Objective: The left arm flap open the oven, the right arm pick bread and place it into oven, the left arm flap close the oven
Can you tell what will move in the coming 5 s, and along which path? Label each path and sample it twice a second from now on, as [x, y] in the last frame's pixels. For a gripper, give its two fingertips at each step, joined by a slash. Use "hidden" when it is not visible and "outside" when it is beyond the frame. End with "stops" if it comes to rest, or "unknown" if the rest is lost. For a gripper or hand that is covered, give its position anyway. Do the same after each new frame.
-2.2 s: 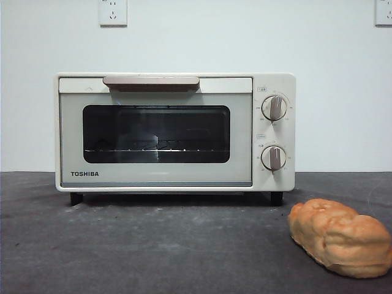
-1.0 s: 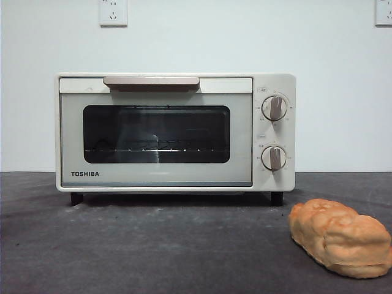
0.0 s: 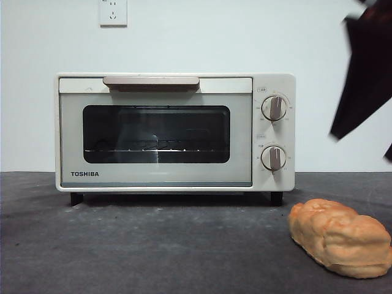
golden bread loaf: [341, 238] [341, 238] [339, 227] [336, 164] [345, 83] [348, 62] stops
oven door with glass window: [156, 132] [156, 132] [156, 132] [156, 132] [156, 132] [156, 132] [156, 132] [156, 132] [156, 132] [155, 131] [150, 141]
left black gripper: outside outside outside outside [64, 11]/[68, 6] [120, 32]/[125, 27] [138, 58]/[142, 53] [144, 75]/[148, 70] [149, 78]/[153, 74] [151, 80]/[155, 75] [138, 109]/[144, 105]
right black gripper: [334, 137]/[387, 159] [302, 217]/[359, 213] [302, 225]/[347, 212] [303, 158]/[347, 148] [316, 78]/[360, 65] [320, 58]/[364, 45] stops

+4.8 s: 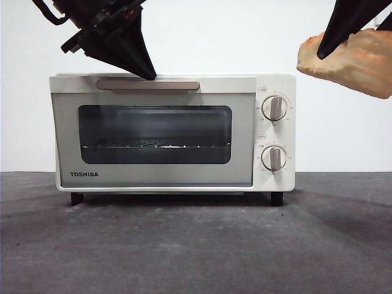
golden bread loaf: [348, 62] [347, 62] [345, 61] [319, 63] [255, 89] [189, 115] [180, 129] [185, 138] [184, 142] stops
oven door with glass window: [154, 131] [146, 154] [144, 200] stops
left black gripper: [152, 81]/[156, 76] [122, 142]/[130, 138] [118, 129]/[125, 125] outside outside outside outside outside outside outside outside
right black gripper: [320, 58]/[364, 45] [319, 58]/[363, 45] [317, 57]/[361, 44] [287, 57]/[333, 46] [228, 79]/[271, 75] [170, 105]/[205, 107] [166, 118]/[198, 125] [168, 123]/[207, 131] [168, 105]/[214, 114] [215, 35]/[260, 48] [240, 13]/[279, 48]

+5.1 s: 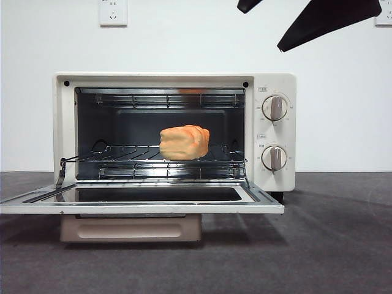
golden bread loaf: [184, 143] [184, 143] [184, 143] [185, 142] [188, 139] [188, 131] [186, 136] stops
oven door with glass window: [144, 201] [144, 201] [144, 201] [144, 200] [147, 190] [152, 146] [156, 133] stops
left black gripper: outside [13, 161]/[19, 157] [5, 208]/[12, 203] [18, 219]/[25, 215] [25, 203]/[31, 197] [43, 169]/[48, 164] [53, 143]/[57, 138] [50, 103]/[54, 97] [11, 45]/[16, 40] outside outside
right black gripper: [242, 11]/[281, 50] [246, 15]/[285, 53] [243, 7]/[281, 46] [243, 7]/[281, 46] [243, 7]/[281, 46] [243, 7]/[281, 46] [243, 6]/[281, 46] [240, 5]/[279, 42] [231, 1]/[270, 31] [231, 0]/[269, 28] [219, 0]/[257, 17]

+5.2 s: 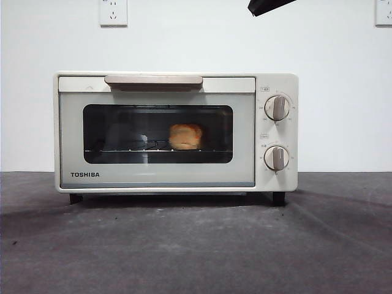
right black gripper: [214, 0]/[252, 13] [214, 0]/[252, 13] [214, 0]/[252, 13] [214, 0]/[252, 13] [214, 0]/[252, 13] [214, 0]/[252, 13] [213, 0]/[251, 12] [227, 0]/[266, 4] [303, 0]/[341, 3] outside outside

